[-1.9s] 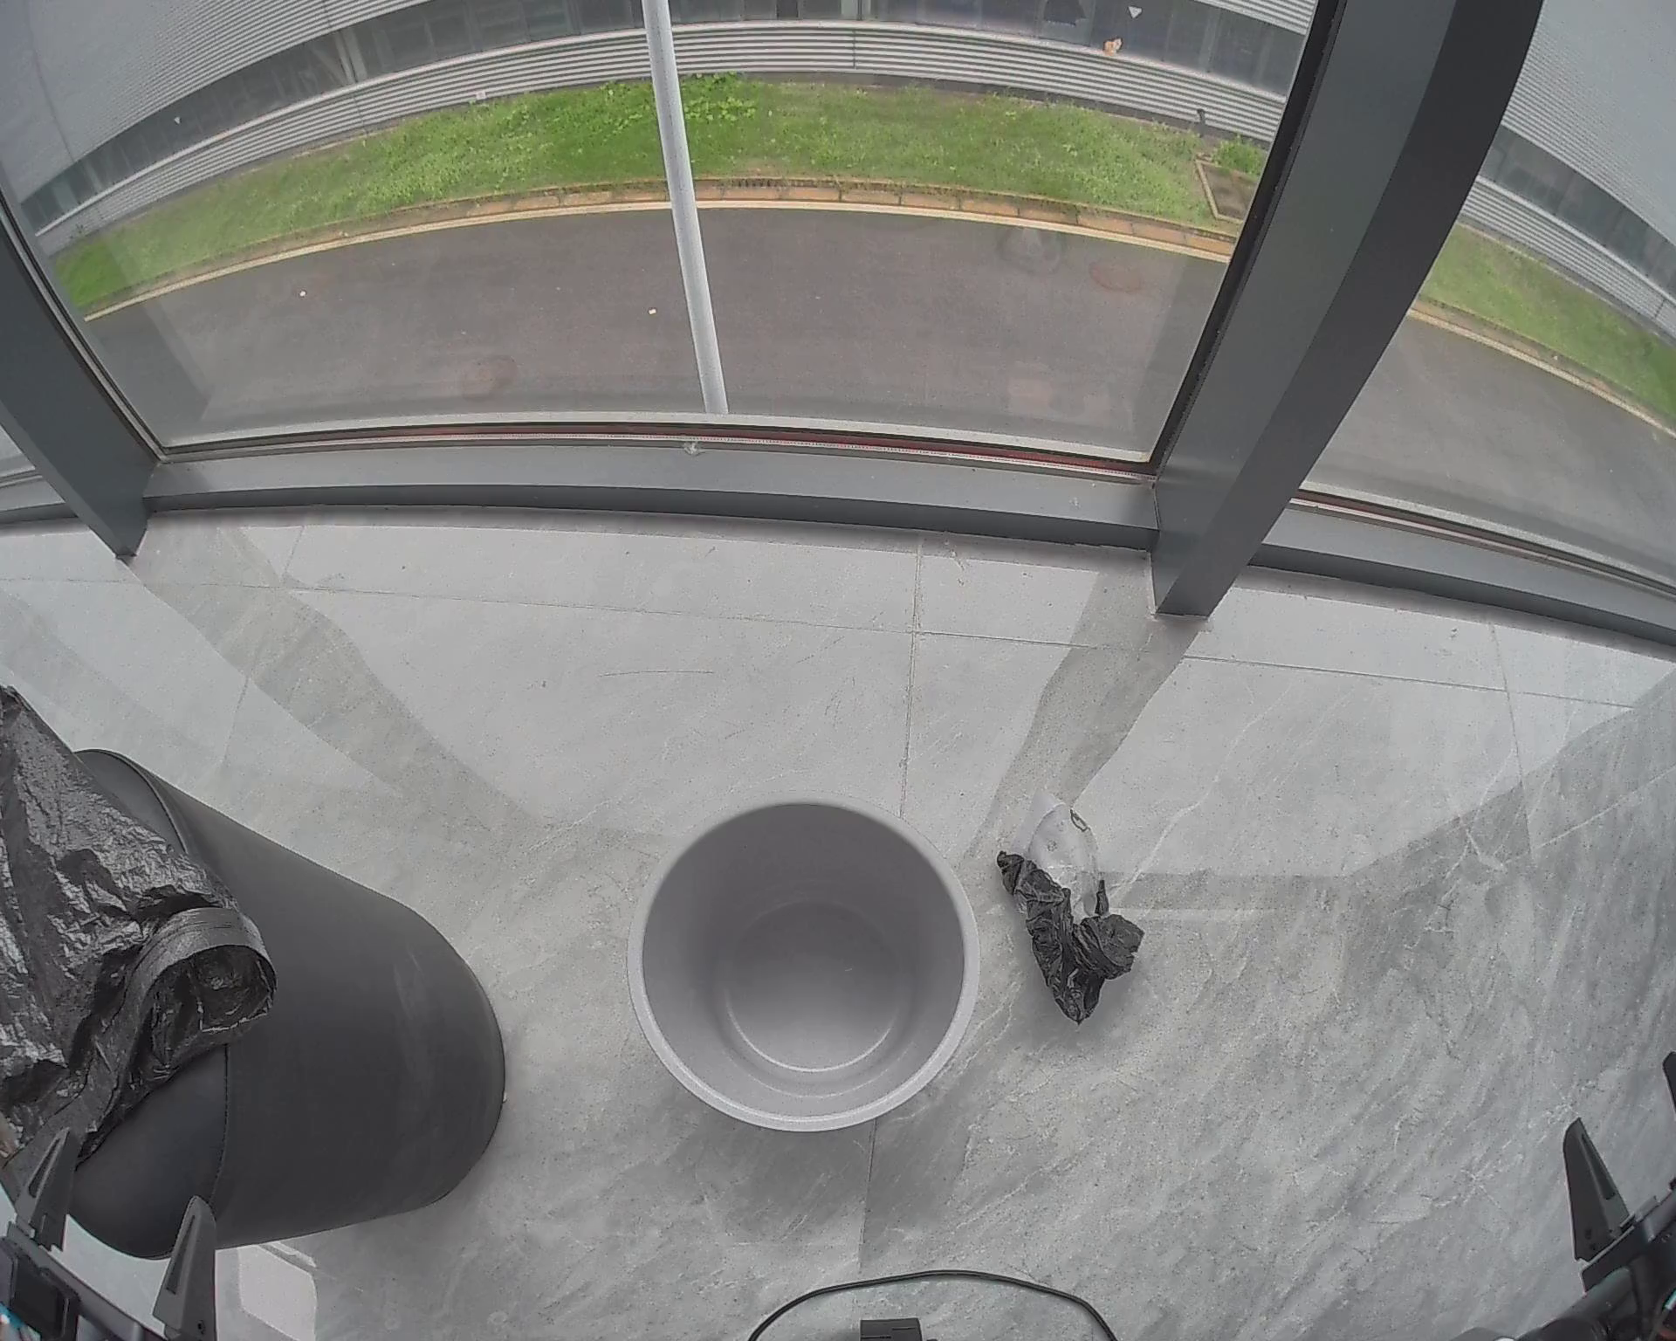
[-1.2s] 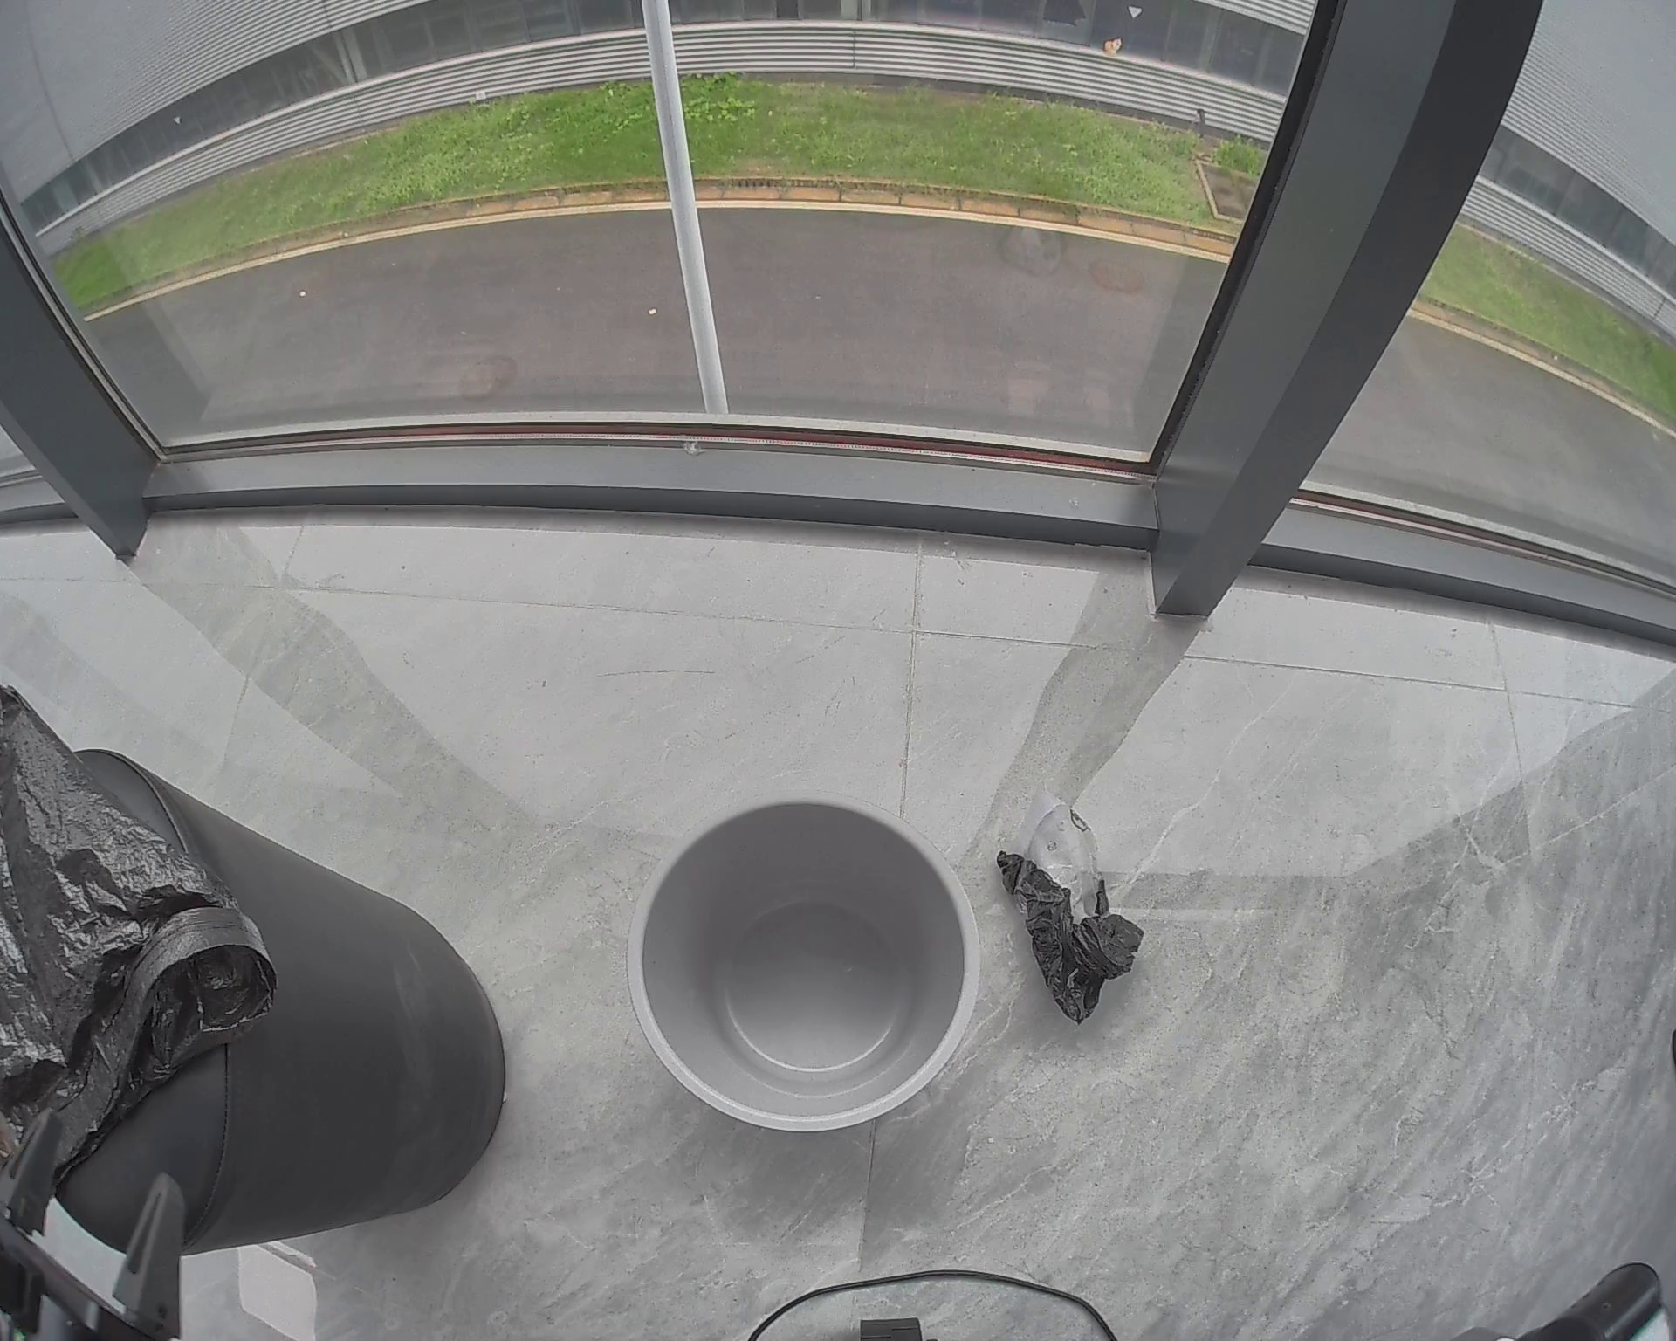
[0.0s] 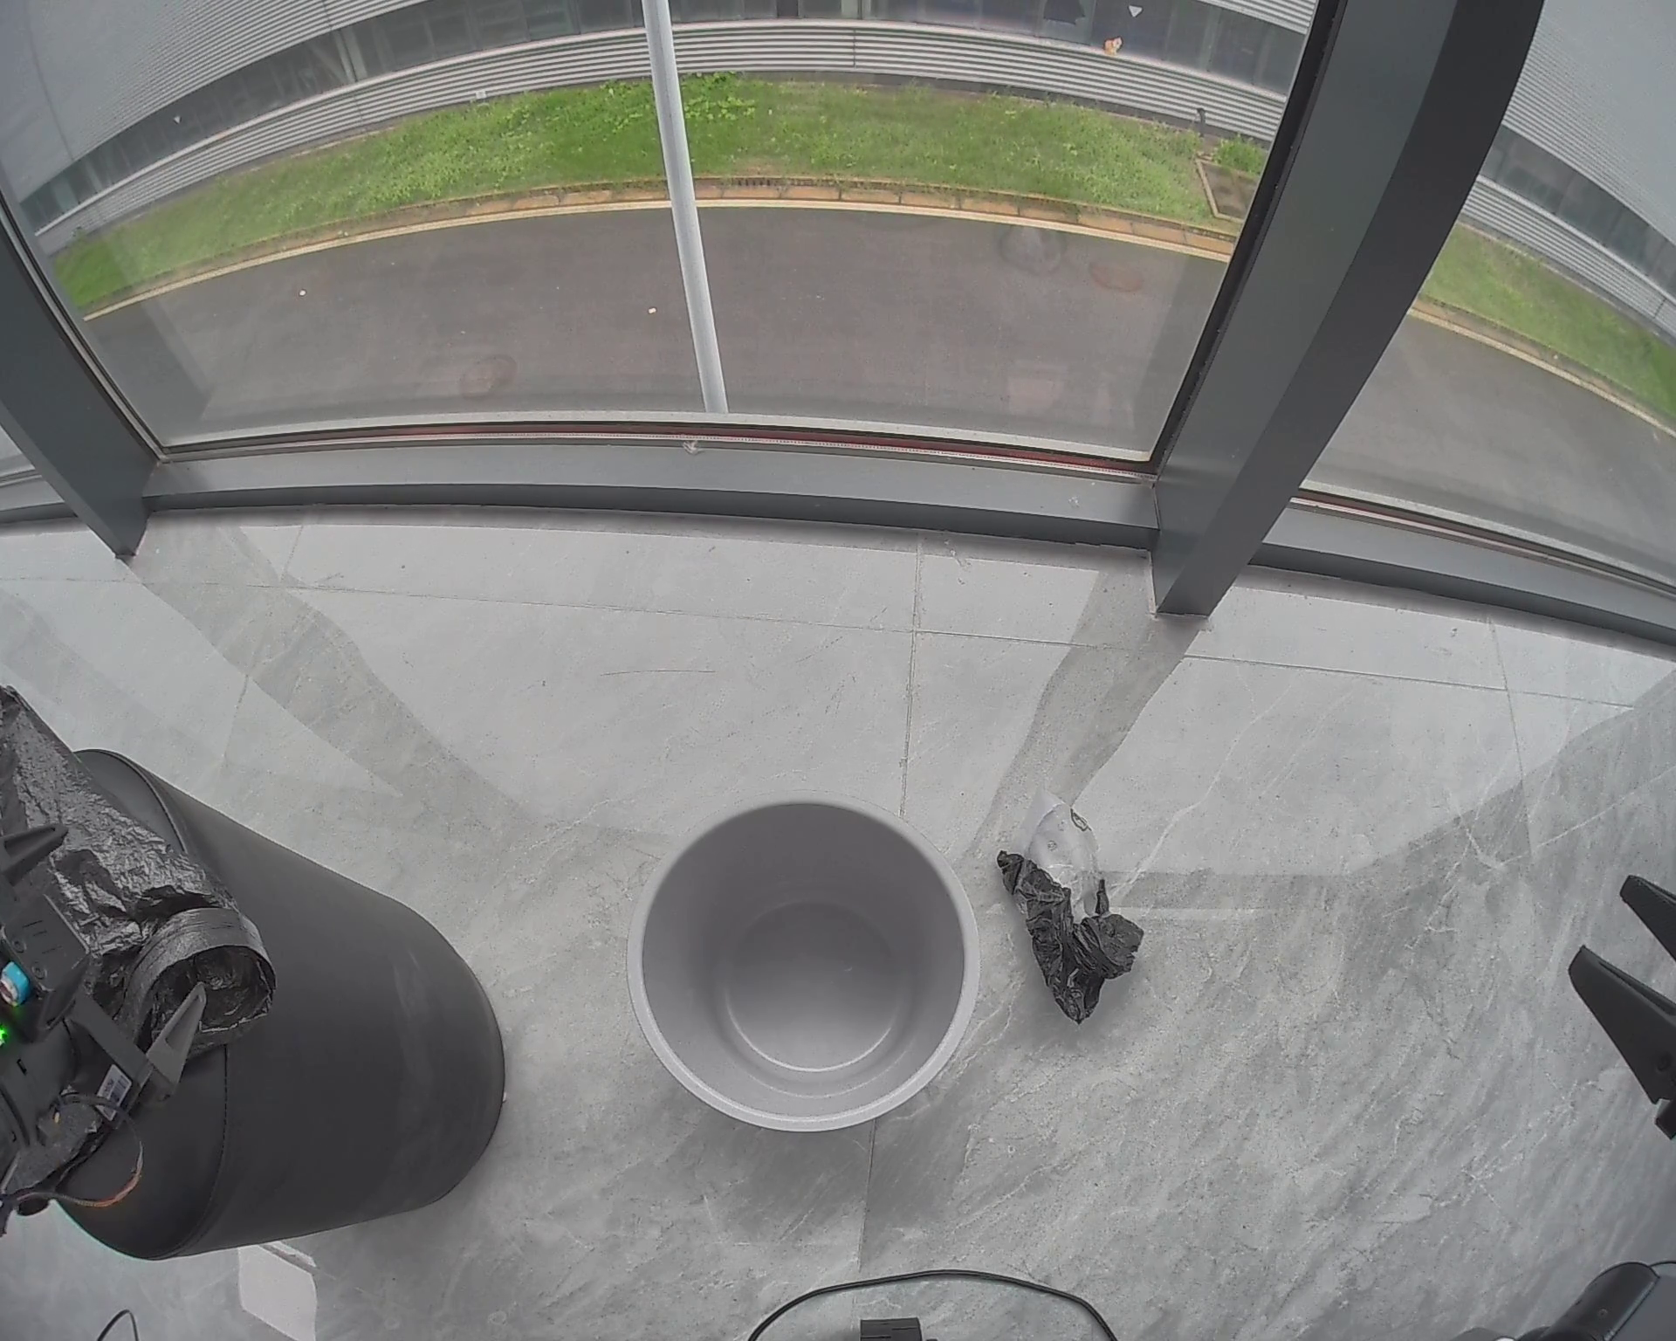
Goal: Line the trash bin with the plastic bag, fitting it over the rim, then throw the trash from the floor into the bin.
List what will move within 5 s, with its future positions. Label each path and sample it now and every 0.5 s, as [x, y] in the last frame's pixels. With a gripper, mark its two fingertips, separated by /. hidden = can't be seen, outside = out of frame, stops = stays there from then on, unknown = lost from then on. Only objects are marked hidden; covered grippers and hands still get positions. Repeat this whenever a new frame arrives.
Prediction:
black plastic bag: [100, 948] [100, 948] [101, 950] [96, 943] [86, 930] [111, 866] [191, 805] [396, 715] [629, 617] [623, 566] [606, 598]
robot's left gripper: [72, 839]/[200, 990] [106, 845]/[225, 990] [131, 845]/[244, 982] [177, 884]/[188, 896] [165, 838]/[171, 843] [198, 677]/[204, 677] [291, 553]/[296, 549] [418, 433]/[422, 425] [559, 360]/[564, 352] [626, 303]/[631, 293] [619, 313]/[625, 301]
robot's right gripper: [1589, 953]/[1632, 887] [1578, 971]/[1624, 904] [1576, 976]/[1622, 908] [1570, 986]/[1617, 917] [1607, 955]/[1645, 885] [1602, 767]/[1640, 726] [1300, 583]/[1402, 600] [1032, 646]/[1184, 642] [952, 786]/[1120, 746] [810, 1005]/[985, 918] [745, 976]/[914, 894]

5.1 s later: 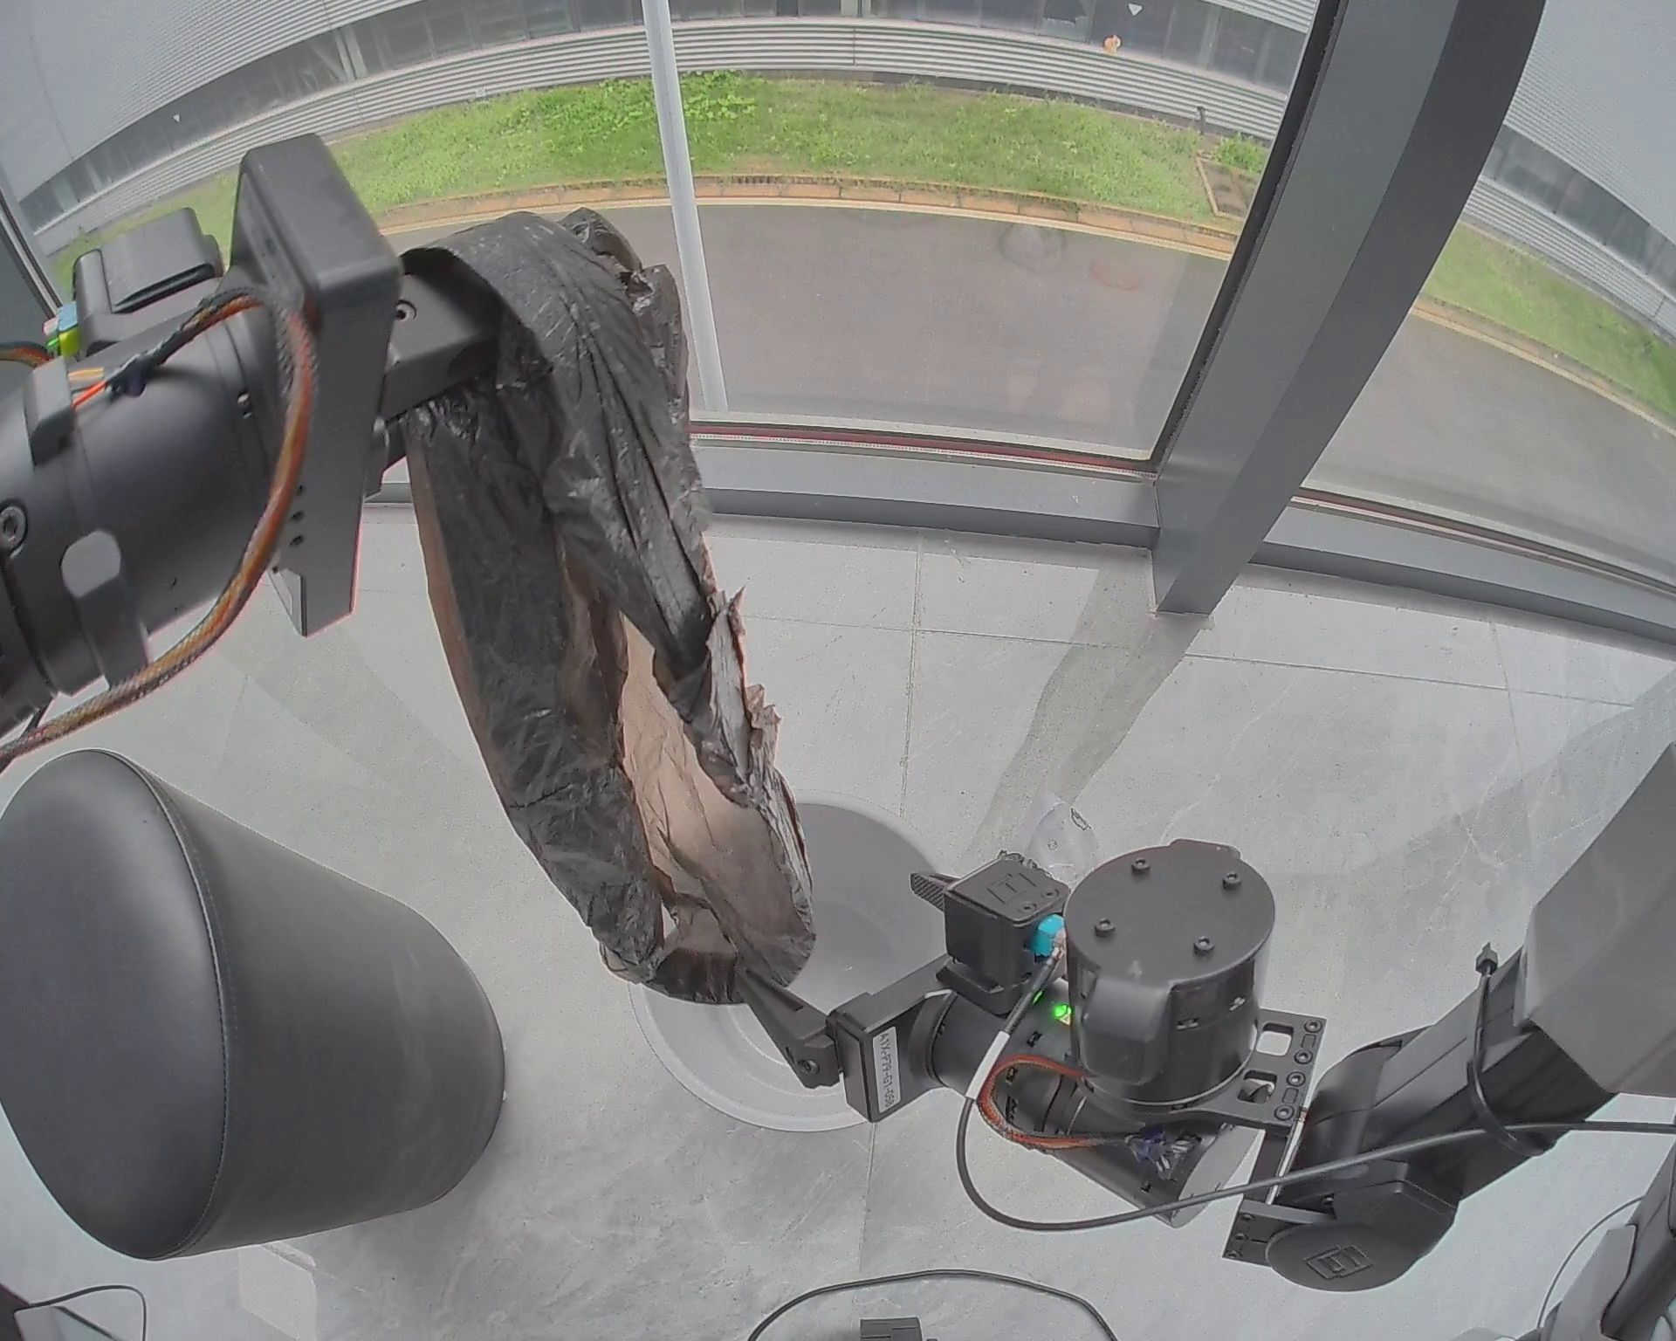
black plastic bag: [605, 608] [566, 599] [531, 601] [549, 623] [614, 750] [696, 879] [747, 943] [790, 993] [833, 1042] [802, 1036] [784, 1022]
robot's left gripper: [612, 313]/[618, 301] [586, 305]/[590, 291] [558, 320]/[561, 306] [535, 343]/[538, 329] [551, 492]/[554, 481] [570, 602]/[574, 594] [661, 731]/[666, 726] [710, 848]/[715, 843] [686, 913]/[691, 908] [665, 904]/[669, 900] [679, 918]/[682, 913]
robot's right gripper: [749, 967]/[915, 885] [722, 903]/[885, 828] [716, 880]/[880, 811] [799, 858]/[805, 855] [851, 889]/[858, 885] [960, 1028]/[965, 1021] [1061, 920]/[1064, 913] [1031, 927]/[1034, 921] [997, 1009]/[1000, 1003] [933, 983]/[936, 979] [901, 1020]/[904, 1016]

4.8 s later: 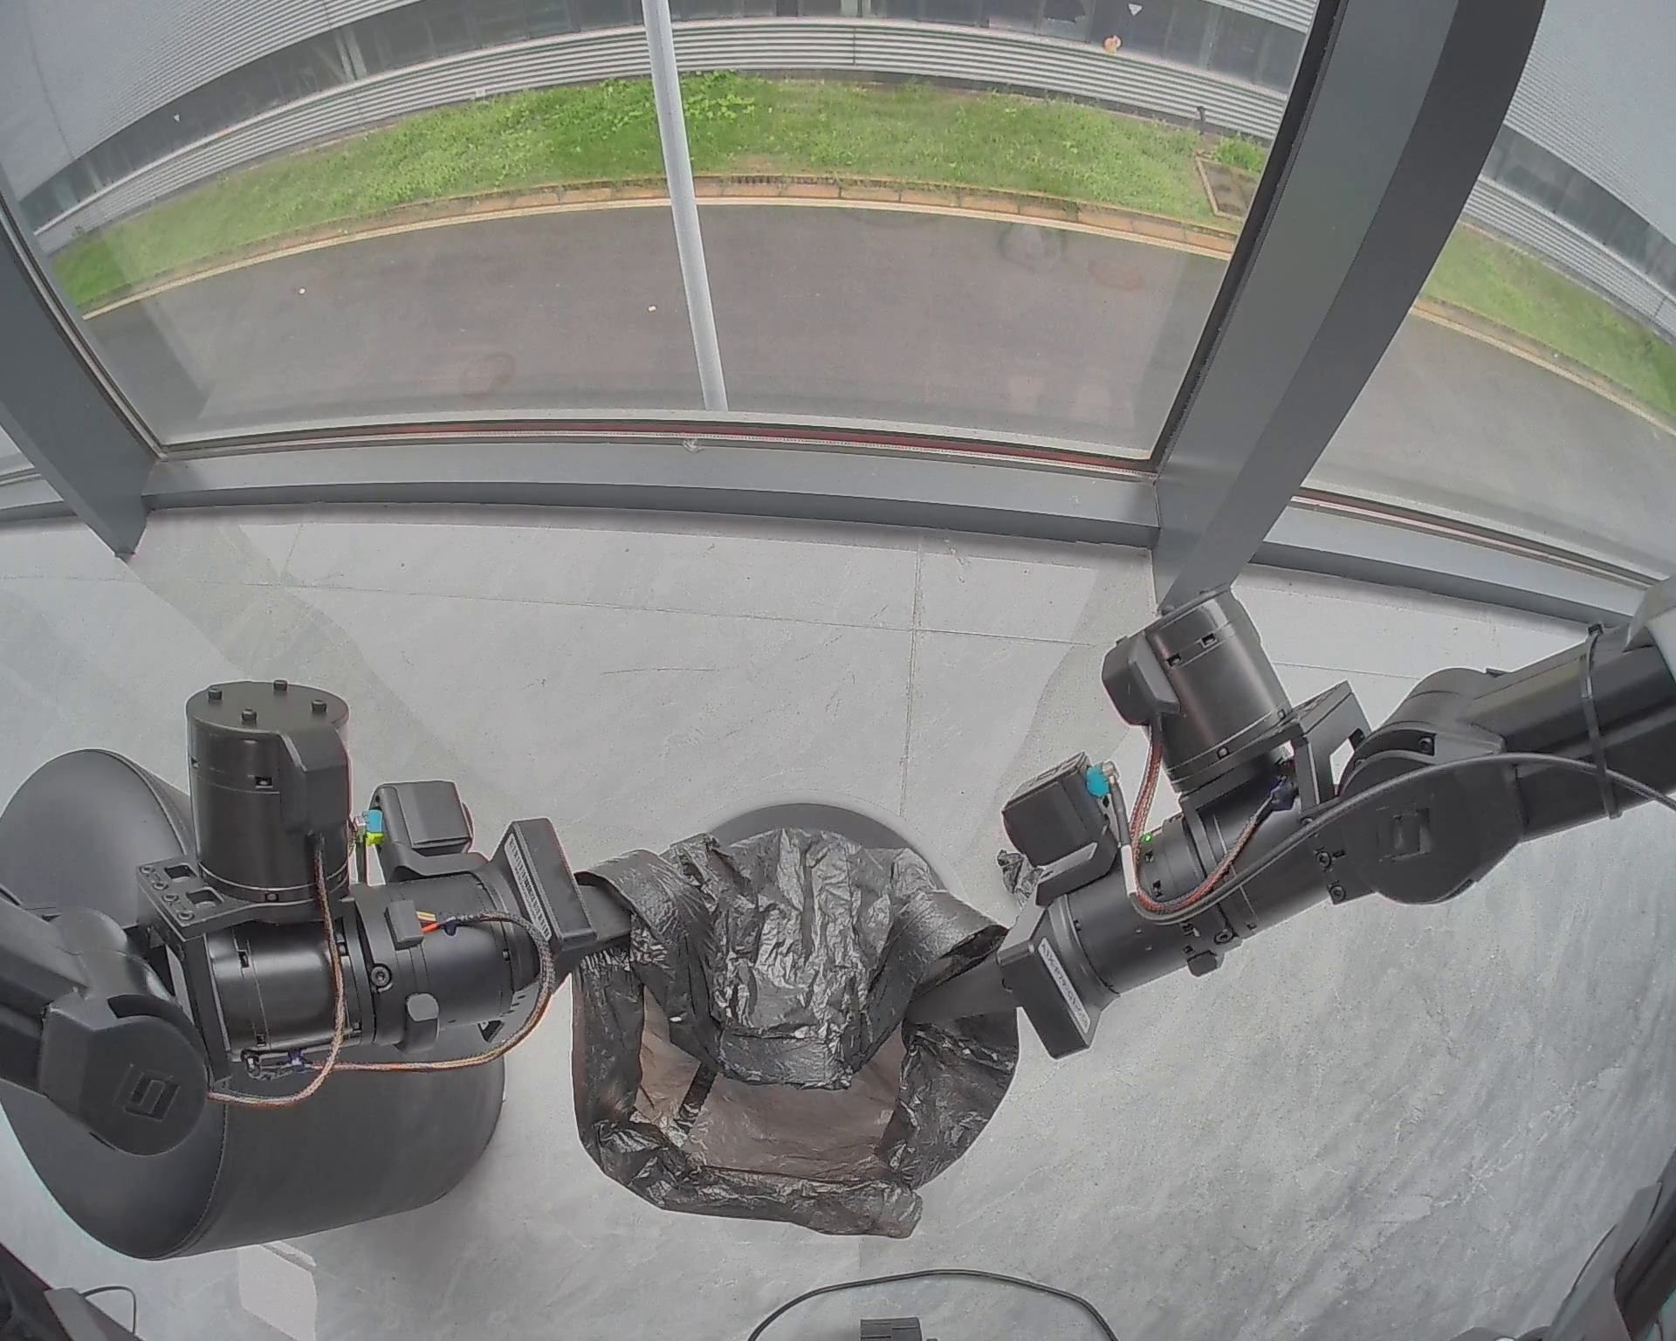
robot's left gripper: [686, 917]/[690, 913] [674, 908]/[677, 904] [680, 889]/[683, 886] [678, 906]/[681, 902] [689, 929]/[692, 926] [693, 924]/[696, 920] [693, 919]/[696, 916] [692, 914]/[695, 911] [691, 904]/[694, 900] [695, 899]/[697, 895] [723, 898]/[726, 894]
robot's right gripper: [911, 1009]/[914, 1005] [891, 1035]/[894, 1031] [872, 995]/[875, 992] [885, 1014]/[889, 1011] [893, 1029]/[896, 1026] [922, 1037]/[925, 1033] [936, 1033]/[940, 1029] [910, 1055]/[996, 984] [924, 963]/[1024, 884] [787, 918]/[916, 831] [764, 1037]/[871, 935]

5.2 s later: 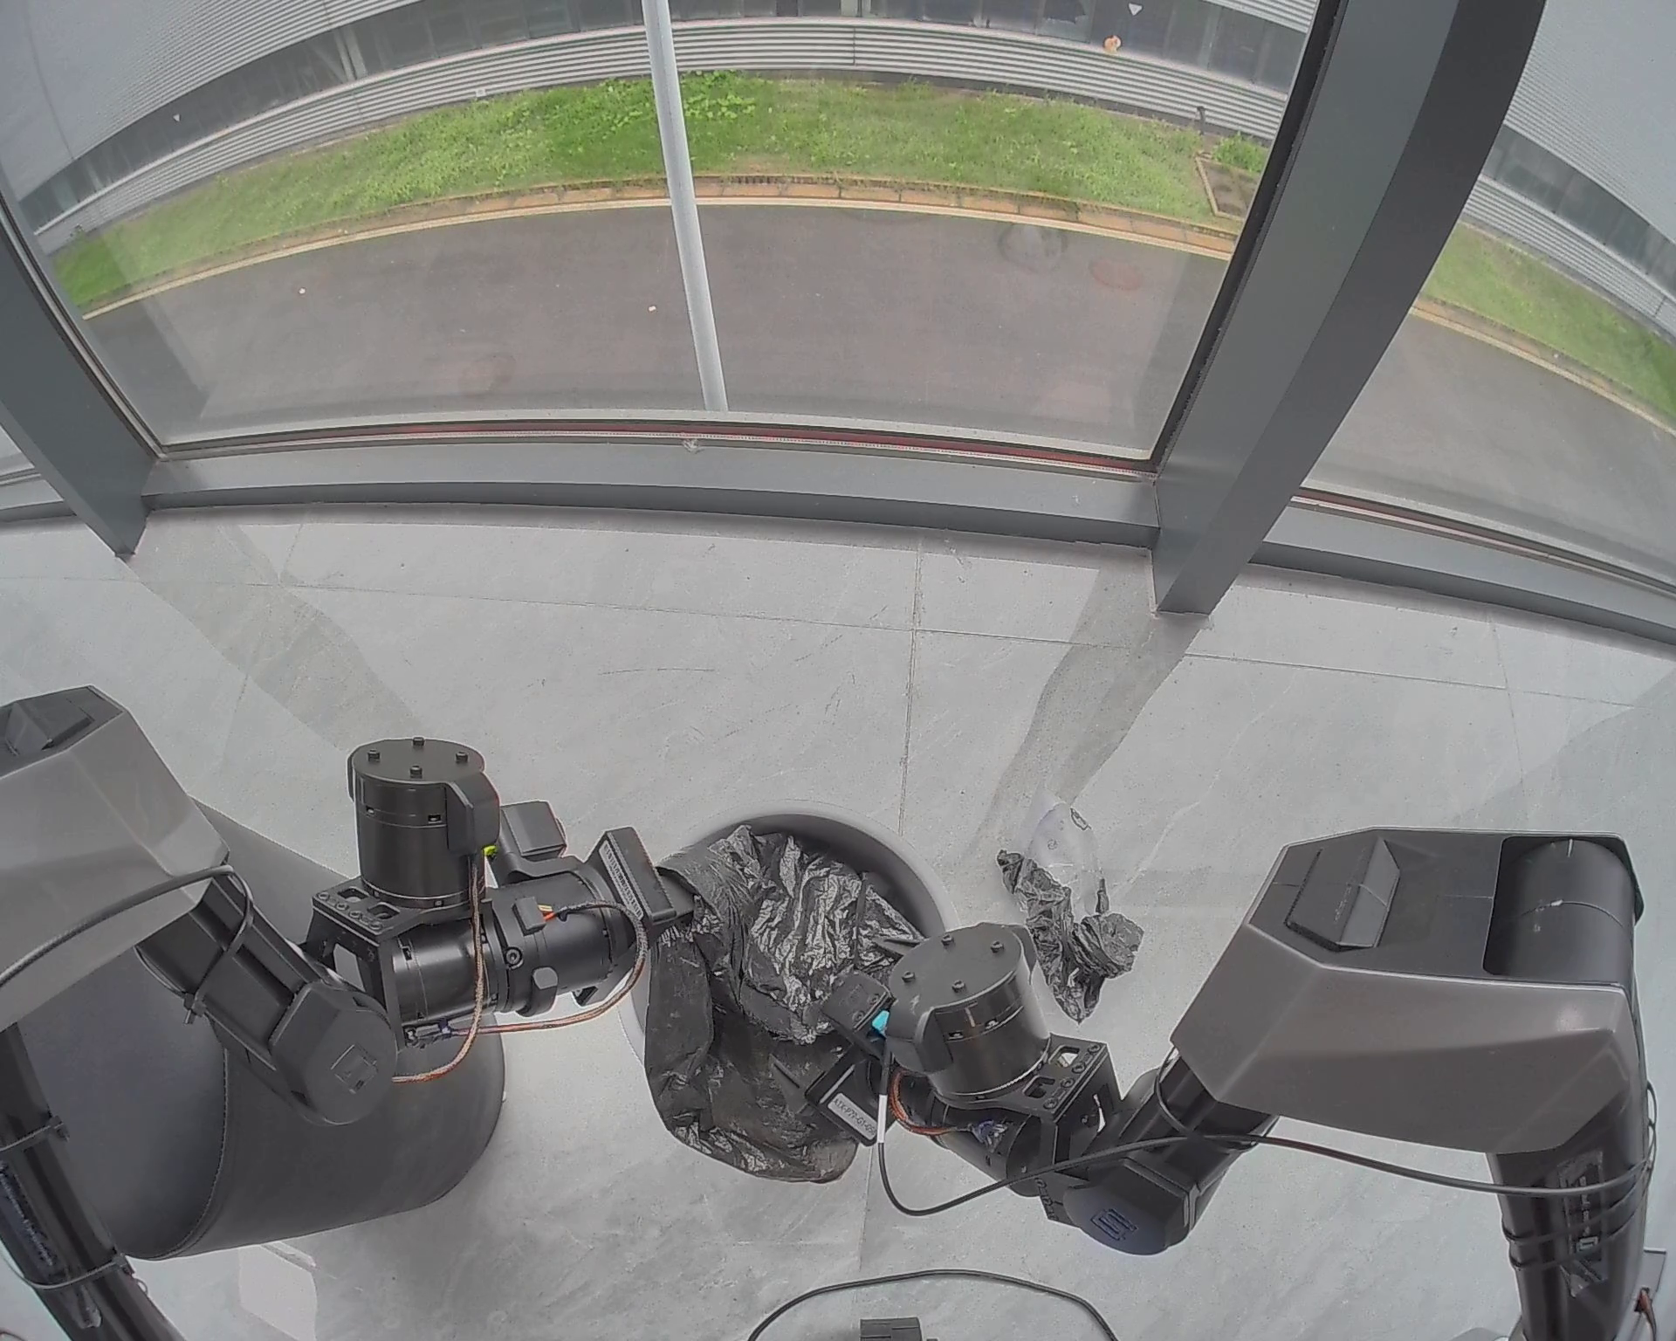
black plastic bag: [799, 1003] [801, 1001] [801, 998] [801, 998] [798, 993] [795, 988] [791, 982] [789, 960] [784, 948] [781, 941] [776, 936]
robot's left gripper: [732, 895]/[735, 892] [736, 888]/[739, 884] [735, 875]/[738, 871] [736, 868]/[739, 865] [735, 875]/[739, 871] [724, 876]/[728, 873] [688, 868]/[691, 865] [677, 878]/[680, 874] [651, 870]/[654, 867] [636, 862]/[639, 859] [629, 847]/[632, 844]
robot's right gripper: [781, 1058]/[881, 949] [799, 1057]/[893, 941] [797, 1044]/[890, 932] [842, 989]/[853, 976] [860, 950]/[865, 946] [868, 901]/[873, 897] [903, 853]/[908, 849] [904, 795]/[909, 791] [924, 775]/[930, 772] stops

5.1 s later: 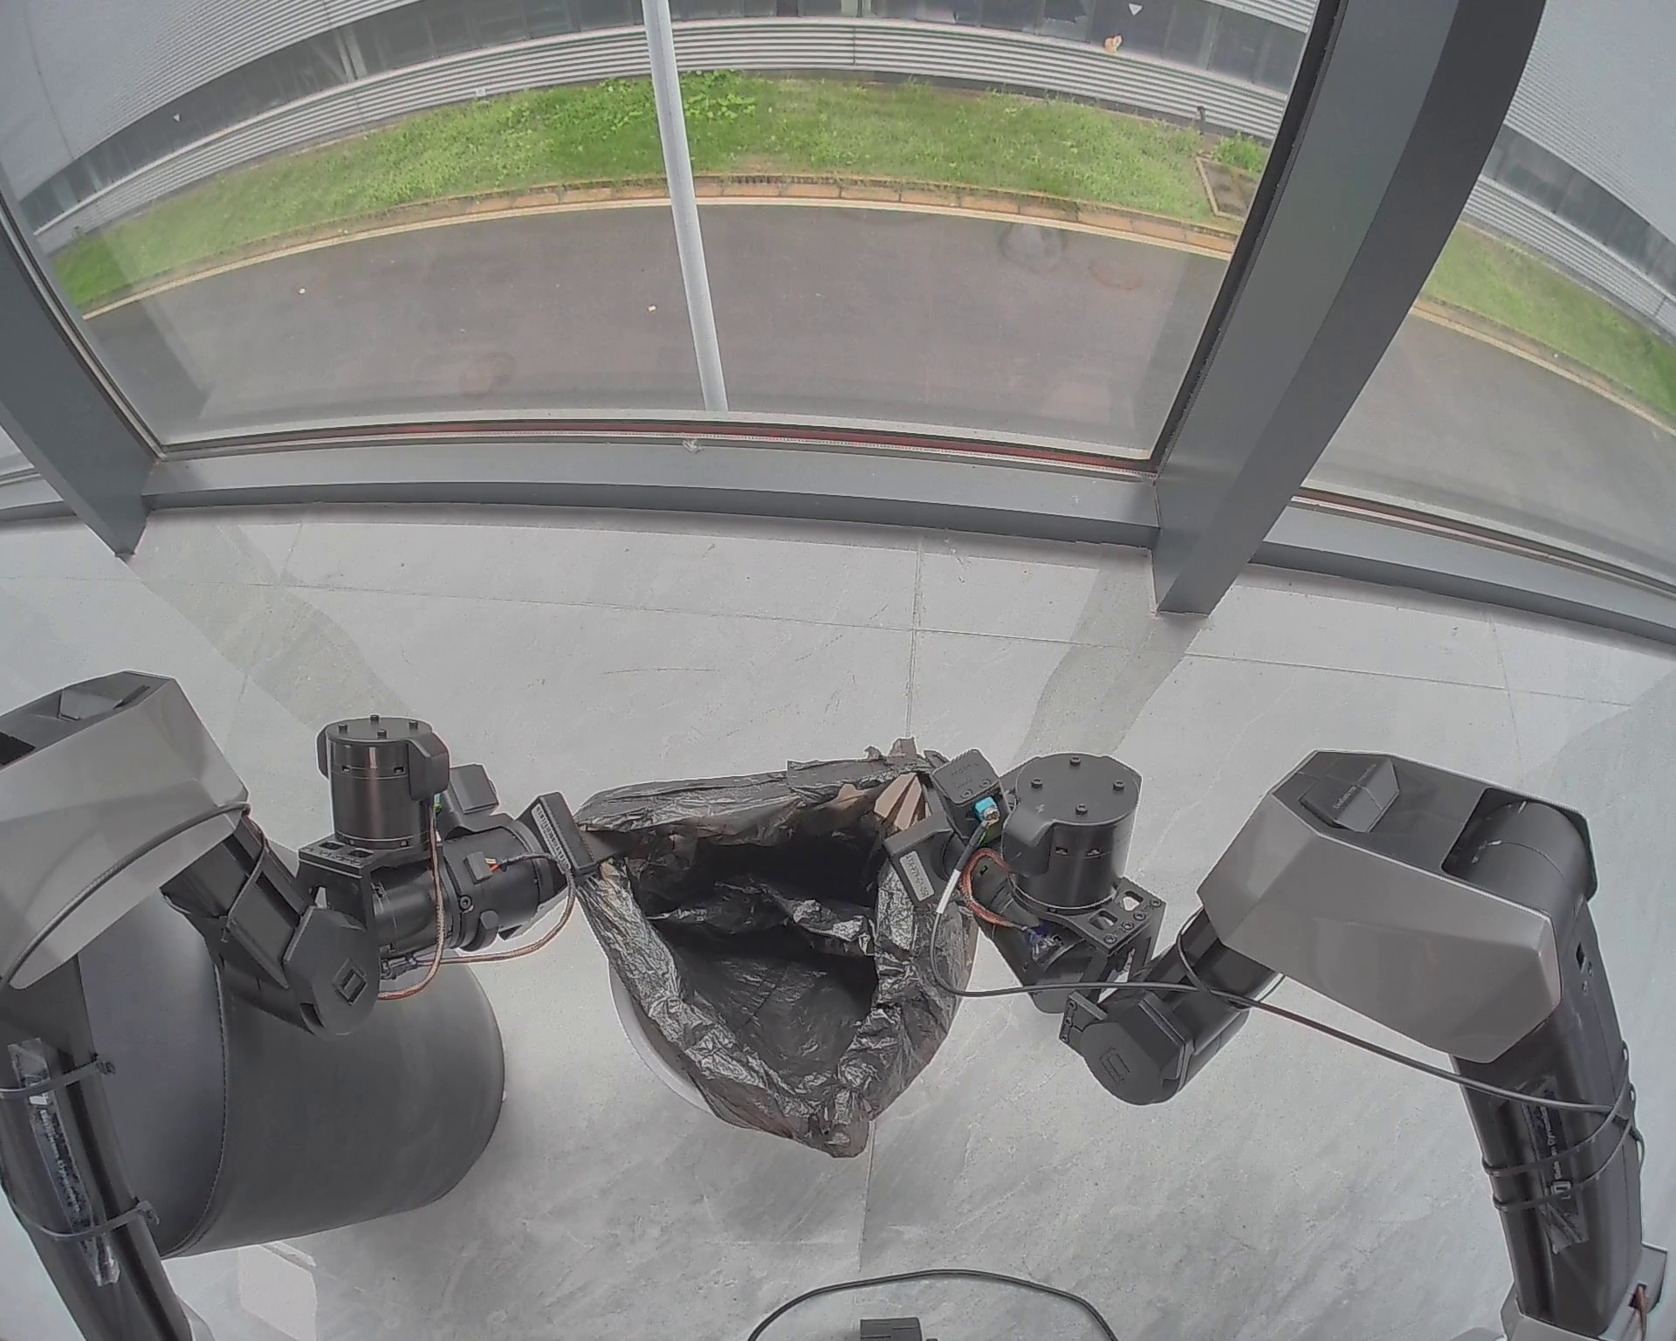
robot's left gripper: [630, 846]/[633, 843] [629, 835]/[632, 833] [628, 830]/[631, 827] [628, 825]/[631, 822] [629, 826]/[632, 823] [616, 823]/[619, 820] [614, 820]/[618, 817] [614, 818]/[617, 815] [585, 846]/[656, 782] [578, 876]/[655, 825] [575, 929]/[660, 900]
robot's right gripper: [924, 763]/[930, 760] [909, 770]/[942, 753] [863, 785]/[987, 720] [857, 809]/[982, 738] [845, 848]/[973, 770] [780, 822]/[911, 741] [749, 841]/[880, 756] [732, 850]/[860, 765] [716, 807]/[838, 732] [753, 783]/[874, 714] [764, 783]/[883, 716]

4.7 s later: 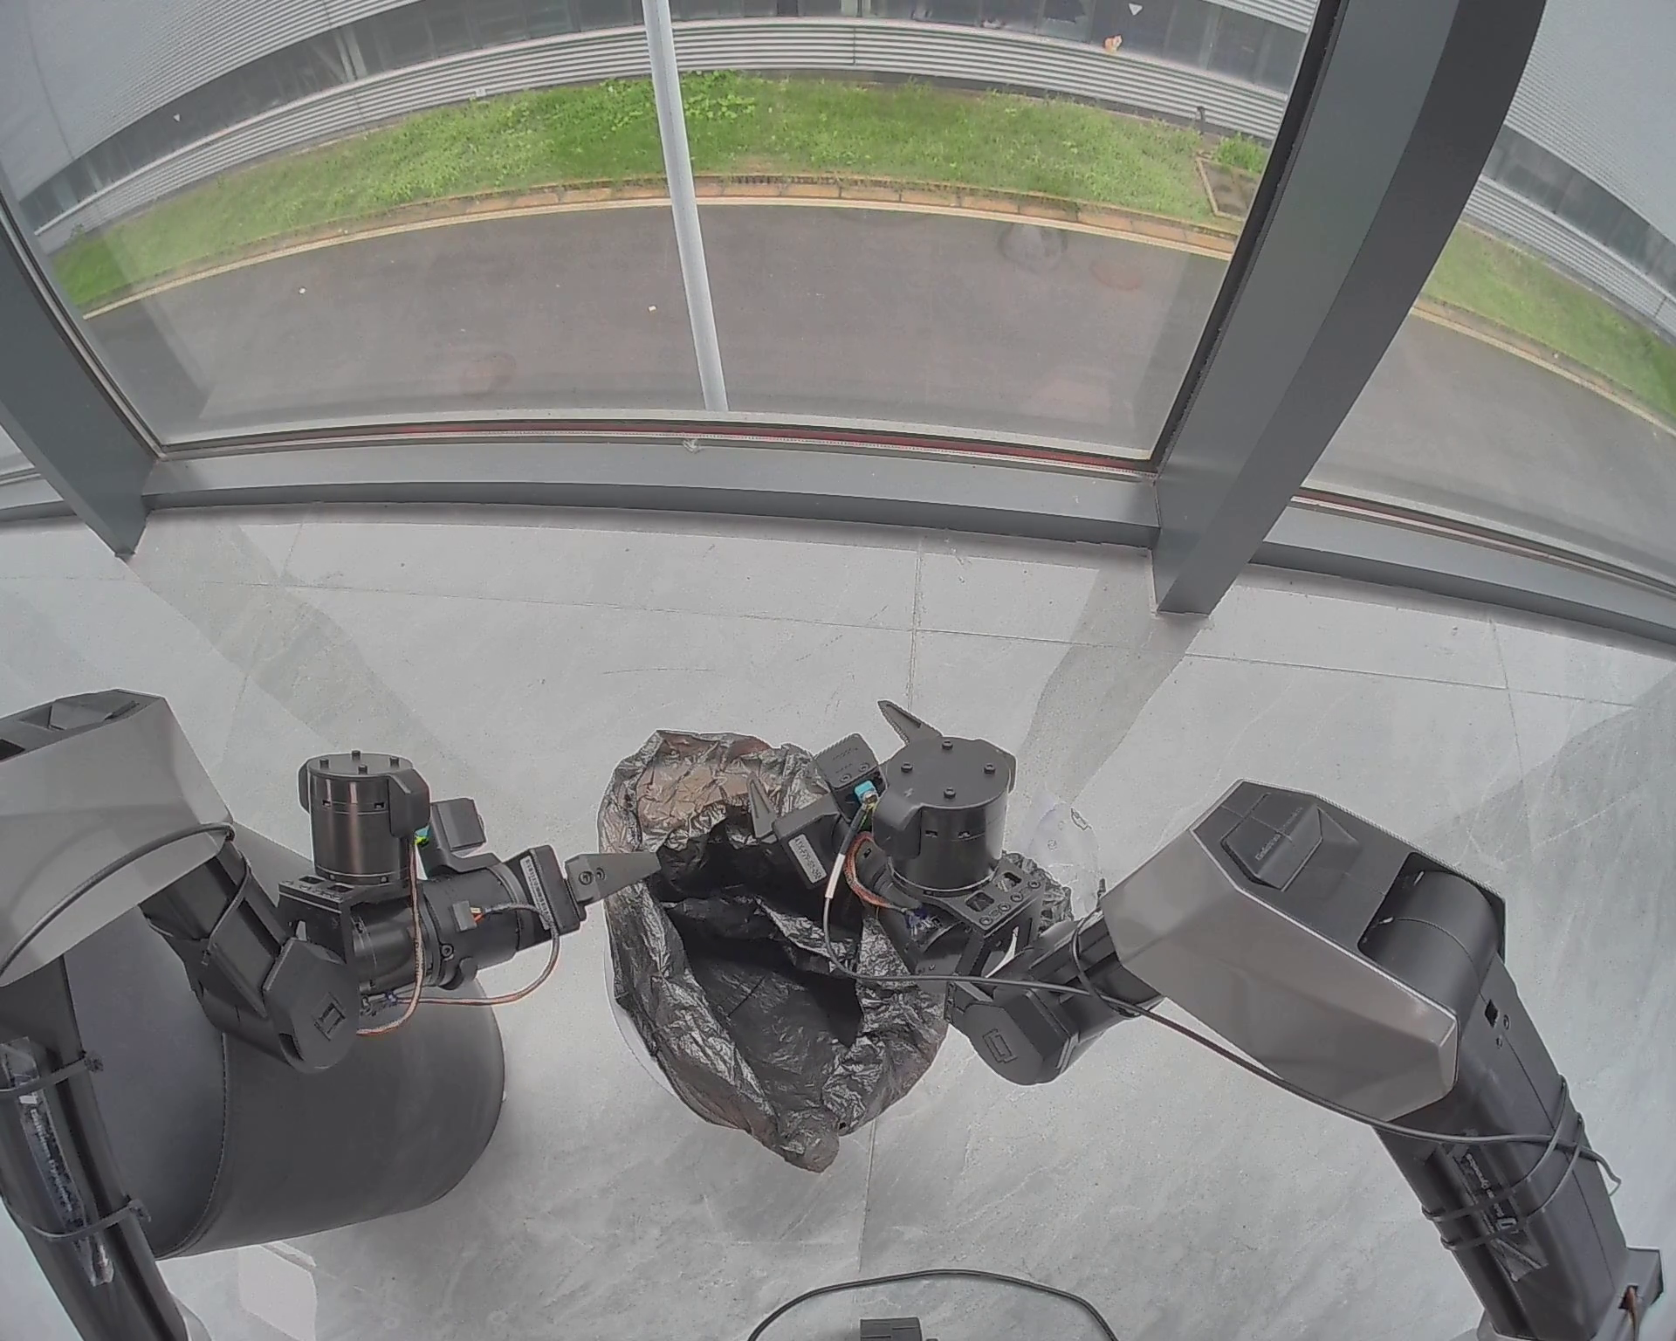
black plastic bag: [775, 943] [778, 953] [778, 982] [780, 990] stops
gray round trash bin: [778, 959] [780, 964] [783, 982] stops
robot's left gripper: [573, 902]/[656, 865] [574, 936]/[659, 906] [530, 934]/[611, 898] [533, 953]/[613, 917] [536, 939]/[613, 889] [536, 905]/[635, 856] [535, 889]/[646, 854] [538, 899]/[649, 865] [540, 908]/[650, 874] stops
robot's right gripper: [762, 780]/[882, 713] [765, 785]/[883, 719] [766, 790]/[885, 724] [771, 789]/[889, 724] [754, 760]/[880, 692] [852, 772]/[979, 707] [1009, 800]/[1127, 767] [1008, 785]/[1122, 769] [1008, 821]/[1112, 798] [1006, 868]/[1106, 844] [1007, 870]/[1106, 847]

